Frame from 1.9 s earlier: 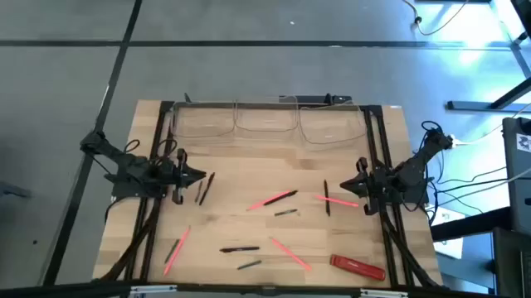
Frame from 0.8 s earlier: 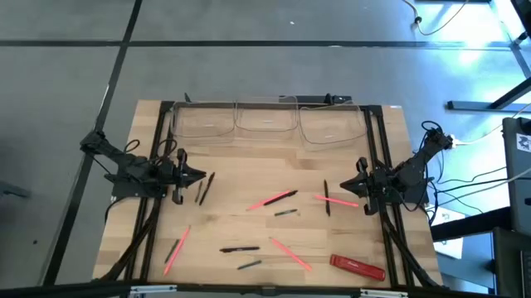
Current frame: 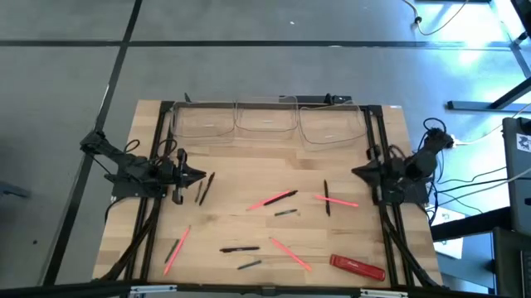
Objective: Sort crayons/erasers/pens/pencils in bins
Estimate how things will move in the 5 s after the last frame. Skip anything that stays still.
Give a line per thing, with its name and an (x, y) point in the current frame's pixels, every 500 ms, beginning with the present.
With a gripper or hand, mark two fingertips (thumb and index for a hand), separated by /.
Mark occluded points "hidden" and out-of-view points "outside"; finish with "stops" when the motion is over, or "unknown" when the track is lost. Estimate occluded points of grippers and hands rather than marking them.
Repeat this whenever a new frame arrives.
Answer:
pink pencil: (336, 200) (336, 200) (336, 200) (336, 200) (336, 200) (336, 200) (336, 200) (336, 199) (336, 193) (336, 184) (333, 158)
robot's left gripper: (206, 174)/(206, 176) (206, 174)/(206, 176) (203, 169)/(203, 171) (205, 165)/(205, 167) (225, 170)/(225, 172) (236, 167)/(236, 169) stops
robot's right gripper: (353, 169)/(353, 169) (356, 174)/(356, 174) (341, 193)/(341, 193) (346, 192)/(346, 192) (347, 196)/(351, 189) (350, 205)/(355, 199) (353, 207)/(358, 202) (352, 209)/(356, 203) (354, 207)/(355, 206) (344, 208)/(345, 207) (351, 168)/(353, 166)

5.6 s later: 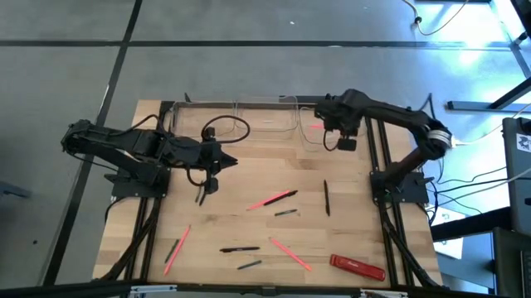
pink pencil: (330, 127) (328, 132) (326, 138) (328, 142) stops
robot's left gripper: (237, 161)/(237, 163) (237, 161)/(237, 163) (237, 161)/(237, 163) (237, 161)/(237, 163) (236, 170)/(237, 171) (218, 168)/(218, 168) (217, 174)/(218, 175) (210, 176)/(214, 178) stops
robot's right gripper: (351, 131)/(351, 128) (345, 129)/(345, 127) (345, 131)/(345, 126) (344, 121)/(346, 113) (316, 130)/(318, 121) (306, 164)/(305, 153) (306, 178)/(303, 167) stops

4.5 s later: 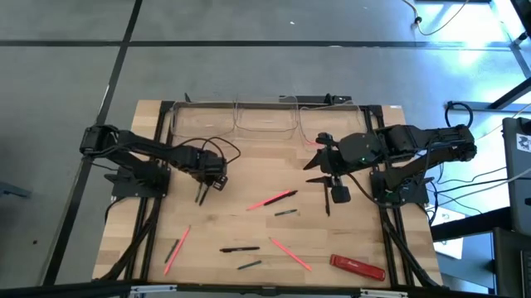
black pen: (207, 189) (207, 189) (211, 188) (215, 187) (218, 176) (213, 147) (201, 113) (202, 123) (204, 127) (211, 134) hidden
robot's left gripper: (209, 178)/(212, 180) (210, 178)/(213, 180) (211, 178)/(212, 179) (214, 179)/(215, 180) (230, 170)/(232, 171) (223, 130)/(224, 131) (212, 106)/(213, 107) (212, 116)/(213, 117) (212, 119)/(213, 120) (213, 118)/(215, 122) (217, 119)/(220, 122)
robot's right gripper: (307, 182)/(304, 170) (307, 182)/(304, 170) (306, 182)/(304, 170) (306, 182)/(304, 170) (306, 182)/(304, 170) (307, 182)/(304, 170) (304, 156)/(306, 145) (304, 150)/(307, 139) (304, 151)/(307, 140) (304, 151)/(307, 140) (304, 159)/(307, 148)

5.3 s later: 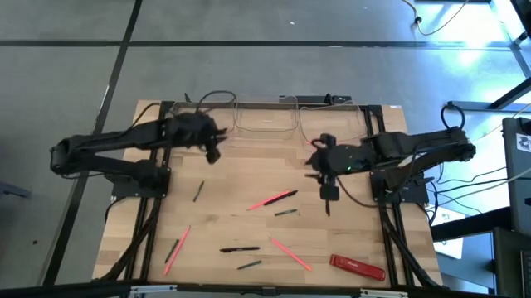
robot's left gripper: (226, 134)/(228, 138) (234, 161)/(234, 166) (244, 163)/(245, 169) (246, 162)/(246, 167) (245, 162)/(246, 168) (245, 165)/(245, 170) (245, 165)/(245, 170) (245, 165)/(245, 170) (242, 163)/(242, 169) (232, 155)/(232, 161) (232, 146)/(233, 152)
robot's right gripper: (305, 176)/(305, 166) (299, 200)/(297, 191) (299, 210)/(297, 201) (291, 211)/(289, 202) (286, 217)/(284, 208) (288, 216)/(285, 208) (286, 213)/(286, 211) (286, 212)/(285, 211) (278, 196)/(277, 194) (268, 135)/(268, 133) (271, 118)/(271, 116)

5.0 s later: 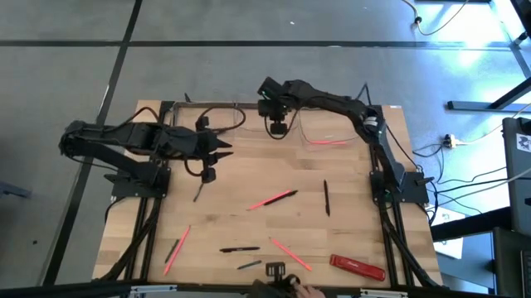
dark green crayon: (198, 191) (198, 191) (198, 191) (198, 191) (198, 191) hidden hidden hidden hidden hidden (231, 157)
human hand: (295, 294)/(293, 281) (293, 285)/(295, 274) (289, 281)/(295, 271) outside outside outside outside outside outside outside outside
robot's left gripper: (232, 146)/(233, 152) (232, 140)/(233, 145) (229, 141)/(230, 147) (212, 150)/(215, 153) (194, 182)/(198, 184) (194, 190)/(198, 192) (195, 192)/(199, 194) (196, 193)/(199, 194) (196, 193)/(196, 193) (205, 192)/(205, 192) (231, 160)/(231, 161)
robot's right gripper: (271, 118)/(271, 116) (274, 119)/(274, 117) (274, 120)/(274, 115) (274, 123)/(273, 116) (280, 159)/(276, 153) (287, 175)/(281, 169) (287, 176)/(281, 170) (286, 176)/(281, 169) (286, 176)/(281, 169) (289, 176)/(284, 169) (288, 172)/(283, 165)

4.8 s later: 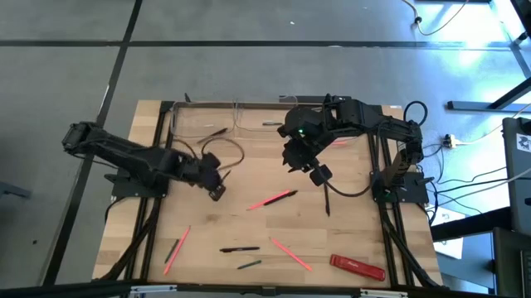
dark green crayon: (224, 178) (241, 126) (260, 116) (260, 124) (261, 132) stops
robot's left gripper: (222, 181)/(222, 182) (240, 128)/(240, 128) (258, 118)/(258, 118) (258, 120)/(258, 122) (255, 114)/(256, 118) (238, 133)/(239, 137) (224, 171)/(225, 175) stops
robot's right gripper: (289, 172)/(284, 165) (285, 168)/(281, 161) (282, 157)/(280, 149) (281, 156)/(279, 148) (291, 157)/(289, 150) (310, 161)/(309, 153) (308, 175)/(307, 168) (291, 187)/(289, 180) (285, 194)/(283, 188) (288, 195)/(287, 189) (289, 193)/(287, 190)

